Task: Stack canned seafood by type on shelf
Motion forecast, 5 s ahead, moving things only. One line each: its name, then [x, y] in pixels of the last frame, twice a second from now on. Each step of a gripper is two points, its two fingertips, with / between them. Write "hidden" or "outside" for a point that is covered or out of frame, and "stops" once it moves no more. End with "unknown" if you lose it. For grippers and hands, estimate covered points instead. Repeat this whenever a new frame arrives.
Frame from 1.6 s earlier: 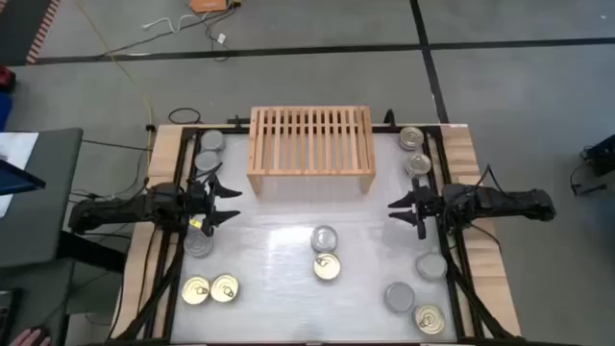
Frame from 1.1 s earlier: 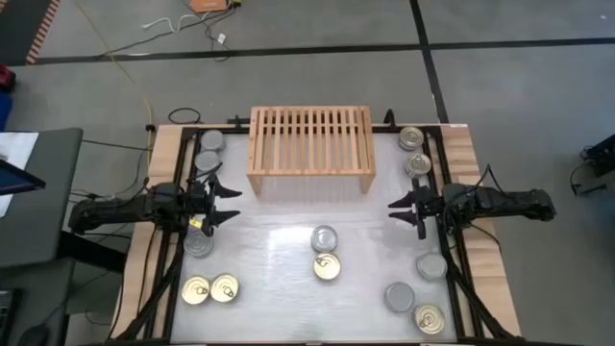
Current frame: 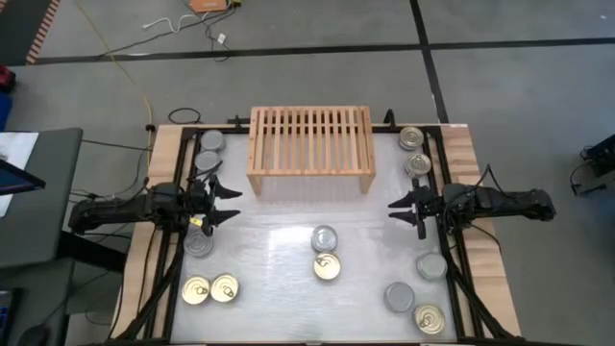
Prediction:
left gripper: [243, 194]/[241, 211] [248, 191]/[247, 209] [261, 190]/[262, 209] [279, 190]/[281, 209] [281, 186]/[285, 202] [284, 186]/[293, 200] [306, 207]/[317, 219] [312, 228]/[322, 233] [306, 238]/[314, 242] [300, 244]/[307, 248] [292, 244]/[300, 248]
right gripper: [388, 206]/[388, 214] [388, 206]/[388, 214] [388, 206]/[388, 214] [388, 206]/[388, 214] [388, 206]/[388, 214] [388, 206]/[388, 214] [388, 205]/[388, 214] [387, 205]/[387, 214] [379, 211]/[379, 219] [359, 222]/[359, 229] [342, 229]/[340, 235]

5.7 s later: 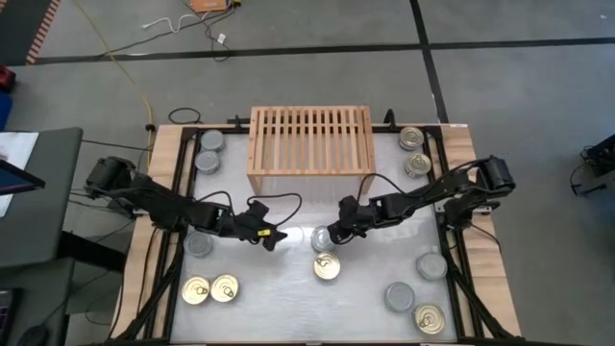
left gripper: [283, 235]/[288, 235] [297, 238]/[305, 238] [308, 238]/[314, 237] [309, 238]/[316, 236] [310, 238]/[316, 236] [311, 239]/[317, 236] [315, 241]/[320, 239] [318, 242]/[323, 241] stops

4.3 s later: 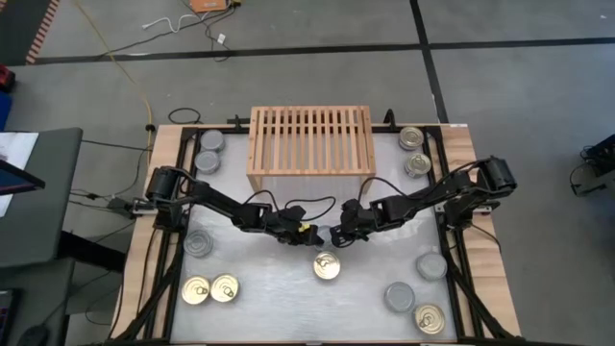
silver can: [326, 238] [326, 238] [326, 238] [327, 237] [326, 236] [326, 236] [326, 235] [330, 236] [336, 236] [352, 224] [358, 194]
left gripper: [320, 242]/[325, 241] [320, 242]/[326, 242] [321, 242]/[327, 242] [323, 241]/[328, 240] [322, 240]/[327, 237] [321, 238]/[326, 235] [322, 236]/[325, 233] [325, 236]/[329, 233] [330, 237]/[334, 234] [344, 225]/[349, 222] [349, 196]/[354, 192]
right gripper: [331, 230]/[332, 237] [331, 230]/[333, 237] [332, 230]/[333, 237] [332, 230]/[334, 237] [331, 230]/[333, 237] [331, 230]/[333, 238] [332, 231]/[333, 238] [345, 232]/[346, 239] [366, 234]/[366, 239] [375, 232]/[374, 237] [374, 228]/[373, 232]

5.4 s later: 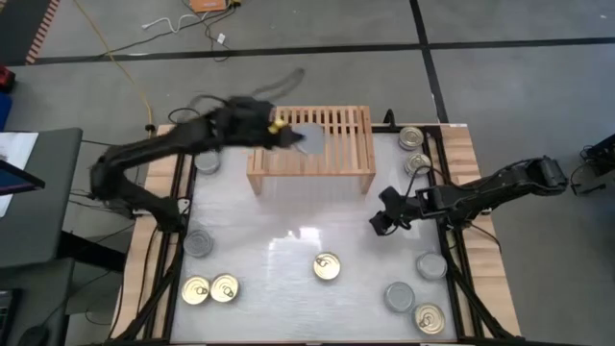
silver can: [308, 139] [248, 104] [256, 113] [263, 121] [262, 125] [257, 126] [260, 127] [265, 127] stops
left gripper: [303, 143]/[306, 137] [246, 108]/[248, 101] [252, 115]/[254, 107] [259, 122]/[260, 113] [258, 126]/[260, 112] [247, 128]/[249, 111] [246, 130]/[246, 117] [251, 132]/[250, 119] [245, 132]/[244, 119] [241, 140]/[240, 128] [254, 181]/[253, 171]
right gripper: [370, 219]/[371, 224] [368, 207]/[368, 211] [368, 207]/[368, 211] [368, 207]/[368, 211] [368, 208]/[368, 212] [368, 209]/[368, 213] [368, 209]/[368, 213] [368, 209]/[368, 214] [368, 209]/[368, 214] [370, 210]/[370, 215] [376, 214]/[376, 219]

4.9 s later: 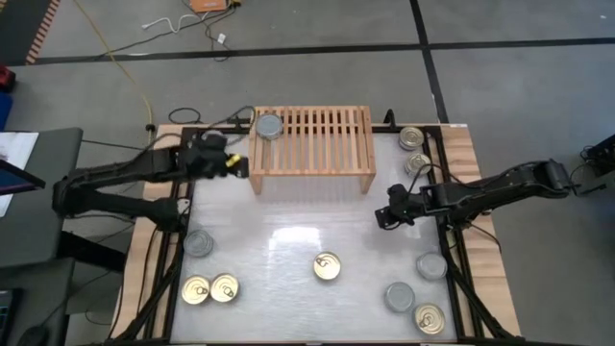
left gripper: [249, 172]/[248, 161] [272, 215]/[274, 208] [291, 245]/[294, 241] [299, 254]/[303, 251] [301, 255]/[305, 252] [302, 256]/[307, 253] [308, 261]/[313, 259] [313, 266]/[319, 265] stops
right gripper: [376, 211]/[376, 216] [376, 223]/[376, 228] [370, 239]/[370, 243] [356, 256]/[357, 261] [348, 258]/[348, 262] [340, 260]/[340, 264] stops

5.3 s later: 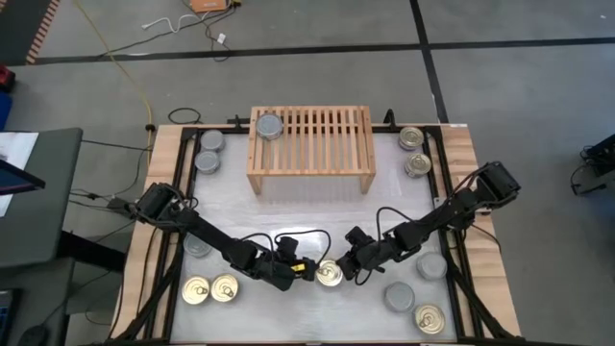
left gripper: [315, 269]/[320, 266] [316, 272]/[321, 271] [317, 275]/[323, 276] stops

